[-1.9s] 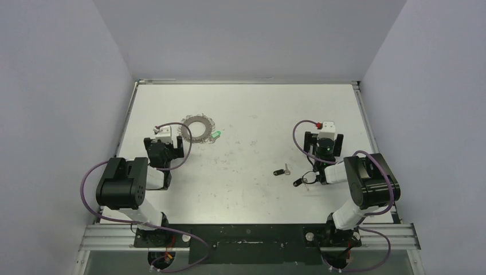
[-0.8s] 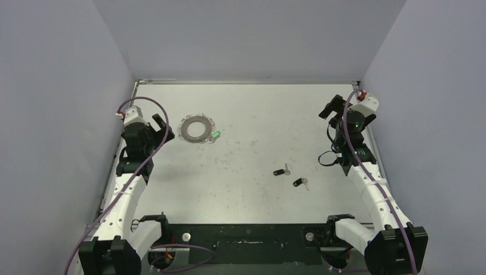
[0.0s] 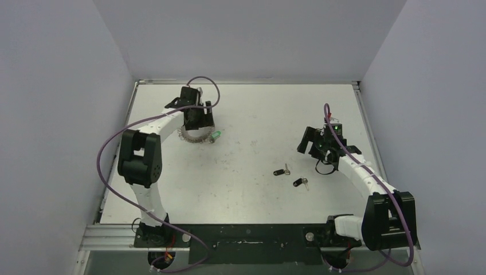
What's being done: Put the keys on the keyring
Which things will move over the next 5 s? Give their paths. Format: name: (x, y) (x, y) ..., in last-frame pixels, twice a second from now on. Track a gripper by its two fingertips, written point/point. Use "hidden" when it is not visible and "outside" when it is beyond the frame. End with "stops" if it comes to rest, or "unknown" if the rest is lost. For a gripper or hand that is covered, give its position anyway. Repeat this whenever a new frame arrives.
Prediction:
large metal keyring disc: (197, 128) (197, 128) (210, 145) (224, 161) (235, 175) stops
key with green tag: (216, 136) (216, 136) (229, 154) (243, 171) (254, 186) (254, 186) (251, 189) stops
robot's left gripper: (197, 128)/(212, 126) (201, 131)/(216, 131) (225, 157)/(240, 160) (232, 160)/(248, 159) (205, 181)/(216, 173) (215, 173)/(221, 168) (219, 156)/(228, 152) (211, 180)/(221, 176) (220, 172)/(228, 169) (213, 166)/(223, 163) (213, 177)/(219, 174)
robot's right gripper: (298, 148)/(319, 155) (293, 153)/(313, 159) (287, 154)/(306, 158) (270, 157)/(289, 157) (255, 166)/(270, 165) (247, 175)/(253, 174) (249, 181)/(260, 179) (249, 174)/(260, 173) (252, 178)/(255, 177) (250, 176)/(261, 175) (252, 171)/(261, 170)

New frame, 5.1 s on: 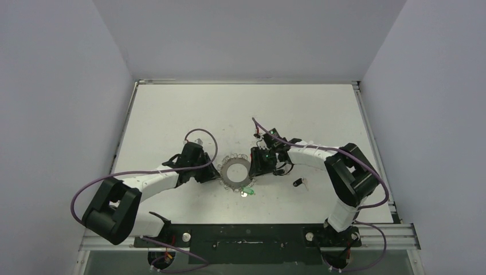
large metal keyring disc: (237, 172) (236, 174) (236, 174) (234, 174) (230, 174) (231, 175) (231, 175) (229, 179) stops
key with green tag: (248, 191) (240, 194) (240, 194) (233, 193) (221, 193) (220, 194) (219, 195) (214, 195) stops
key with red tag: hidden hidden (254, 162) (254, 162) hidden (252, 175) (250, 181) (245, 191) stops
robot's left gripper: (215, 177)/(219, 175) (217, 169)/(221, 168) (214, 168)/(219, 166) (216, 173)/(220, 171) (214, 163)/(218, 163) (209, 165)/(214, 164) (213, 177)/(217, 176) (208, 168)/(212, 167) (209, 168)/(216, 166) (227, 177)/(234, 177) (238, 174)/(245, 175)
robot's right gripper: (250, 175)/(256, 175) (250, 183)/(258, 182) (261, 161)/(270, 161) (248, 178)/(254, 177) (240, 187)/(245, 186) (251, 170)/(262, 169) (246, 177)/(253, 177) (240, 185)/(247, 184) (247, 169)/(258, 168) (252, 165)/(263, 162) (255, 170)/(264, 168)

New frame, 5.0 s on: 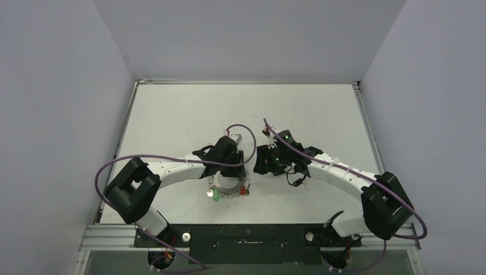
robot's left gripper: (237, 174)/(244, 175) (238, 174)/(244, 174) (237, 177)/(240, 178) (235, 175)/(239, 175) (232, 175)/(235, 175) (229, 177)/(233, 177) (228, 176)/(231, 176) (224, 173)/(227, 173) (226, 170)/(228, 170) (240, 169)/(243, 170) (238, 166)/(241, 167)
robot's right gripper: (255, 170)/(264, 168) (255, 176)/(264, 173) (251, 178)/(258, 177) (243, 171)/(248, 170) (241, 176)/(245, 176) (240, 171)/(244, 171) (244, 177)/(249, 177) (237, 172)/(243, 172) (241, 169)/(246, 169) (244, 170)/(248, 171) (235, 170)/(239, 170)

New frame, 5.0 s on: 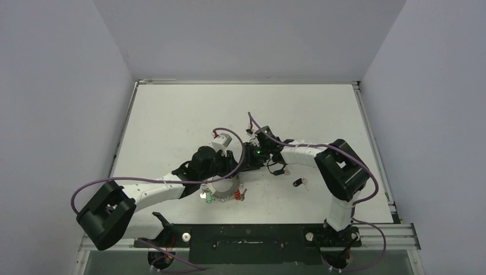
robot's left gripper: (238, 166)/(242, 167) (232, 167)/(236, 168) (240, 170)/(244, 172) (237, 173)/(243, 176) (220, 173)/(225, 174) (207, 169)/(211, 169) (209, 174)/(212, 174) (210, 175)/(213, 174) (211, 172)/(214, 172) stops
robot's right gripper: (236, 170)/(240, 170) (229, 163)/(232, 163) (246, 157)/(250, 157) (254, 163)/(260, 163) (246, 164)/(250, 154) (255, 178)/(252, 168) (247, 180)/(244, 172) (239, 178)/(236, 172) (236, 175)/(235, 172) (234, 173)/(234, 172) (233, 172)/(233, 170)

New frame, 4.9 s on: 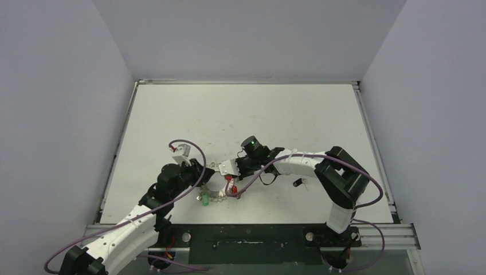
large metal keyring disc: (217, 182) (226, 172) (224, 179) (227, 181) (230, 178) (227, 183) (228, 182) (230, 180) (230, 182) (233, 181) (235, 180)
key with green tag: (204, 199) (218, 191) hidden (220, 191) (223, 191) (220, 191) (222, 190) (225, 190) (224, 189) (226, 191) (228, 192)
key with red tag: (235, 190) (235, 188) hidden hidden hidden (222, 198) (226, 198) (230, 200) hidden (239, 200) (239, 199)
robot's left gripper: (210, 170)/(213, 170) (215, 163)/(219, 165) (231, 170)/(234, 175) (226, 167)/(228, 172) (228, 174)/(231, 181) (226, 168)/(230, 176) (228, 168)/(231, 175) (232, 166)/(234, 172) stops
robot's right gripper: (233, 173)/(233, 171) (234, 162)/(234, 160) (234, 170)/(234, 168) (236, 173)/(236, 171) stops

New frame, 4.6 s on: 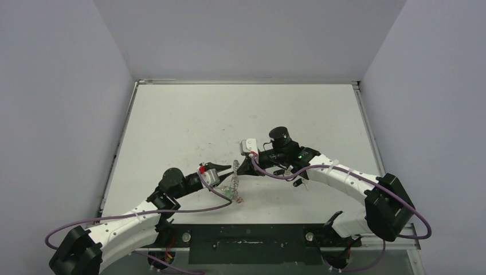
large metal keyring disc: (235, 180) (235, 180) (235, 180) (237, 181) (244, 184) (247, 186) (246, 185) (245, 185) (243, 185) (241, 185) (239, 185)
key with red tag: (239, 200) (239, 199) (238, 199) (239, 200) (243, 205) stops
robot's left gripper: (231, 166)/(233, 171) (233, 170)/(235, 173) (235, 172)/(235, 173) (234, 171)/(234, 172) (234, 171)/(234, 172) (242, 176)/(244, 182) (258, 181)/(260, 187) (240, 172)/(247, 177) (234, 168)/(240, 170) (227, 168)/(234, 170) (217, 176)/(224, 178)
robot's right gripper: (237, 173)/(237, 172) (237, 173)/(237, 172) (237, 173)/(237, 171) (238, 175)/(237, 167) (240, 177)/(240, 167) (259, 166)/(264, 155) (270, 179)/(277, 173) (268, 189)/(275, 186) (255, 190)/(261, 187) (265, 175)/(273, 170) (254, 188)/(261, 184)

